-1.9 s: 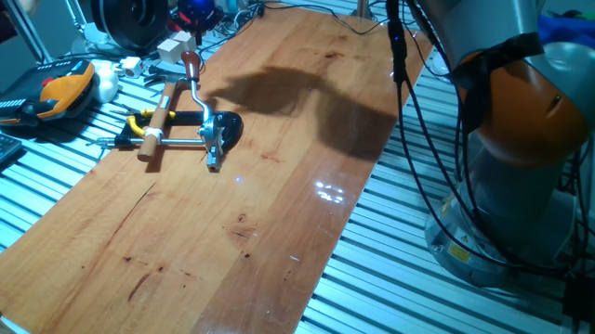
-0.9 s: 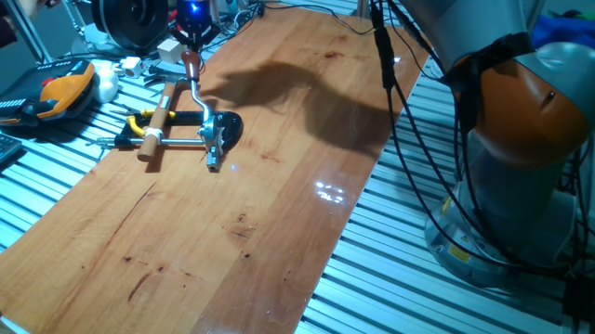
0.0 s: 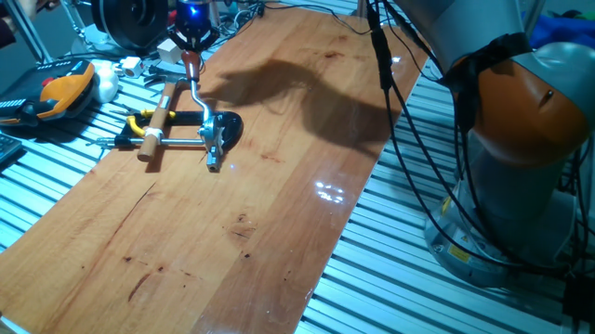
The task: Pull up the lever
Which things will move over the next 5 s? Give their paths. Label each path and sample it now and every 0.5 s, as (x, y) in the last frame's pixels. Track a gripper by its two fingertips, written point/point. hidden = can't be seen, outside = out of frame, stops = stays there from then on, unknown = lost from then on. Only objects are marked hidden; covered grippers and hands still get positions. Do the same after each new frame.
gripper: (193, 62)/(193, 62) (192, 62)/(192, 62) (191, 61)/(191, 61) (190, 60)/(190, 60) (190, 57)/(190, 57) (189, 54)/(189, 54) (188, 51)/(188, 51) (187, 49)/(187, 49) (187, 47)/(187, 47) (185, 45)/(185, 45) (183, 42)/(183, 42)

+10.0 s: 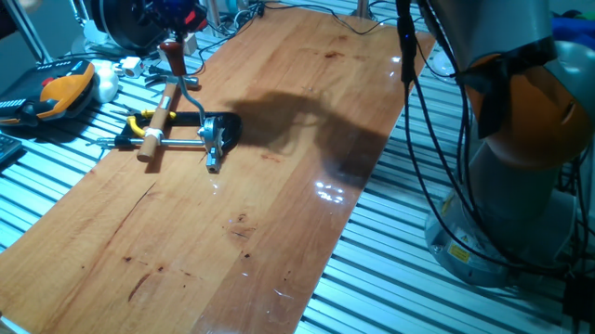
metal lever with wooden handle: (182, 77) (182, 77) (177, 81) (175, 85) (173, 89) (171, 99) (169, 109) (168, 116) stops
gripper: (181, 45)/(181, 45) (179, 44)/(179, 44) (167, 48)/(167, 48) (165, 54)/(165, 54) (164, 61)/(164, 61) (160, 72)/(160, 72) (157, 87)/(157, 87) (154, 99)/(154, 99) (154, 110)/(154, 110) (153, 104)/(153, 104) (154, 102)/(154, 102)

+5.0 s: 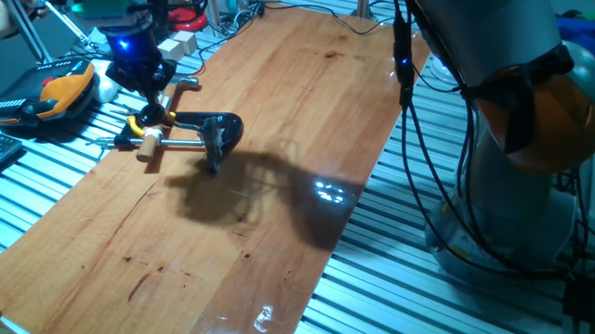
metal lever with wooden handle: (167, 120) (167, 120) (167, 121) (166, 128) (163, 136) (165, 132) stops
gripper: (154, 102)/(154, 102) (158, 102)/(158, 102) (161, 104)/(161, 104) (163, 113)/(163, 113) (162, 123)/(162, 123) (161, 119)/(161, 119) (160, 100)/(160, 100) (168, 83)/(168, 83) (170, 80)/(170, 80) (172, 74)/(172, 74) (175, 70)/(175, 70)

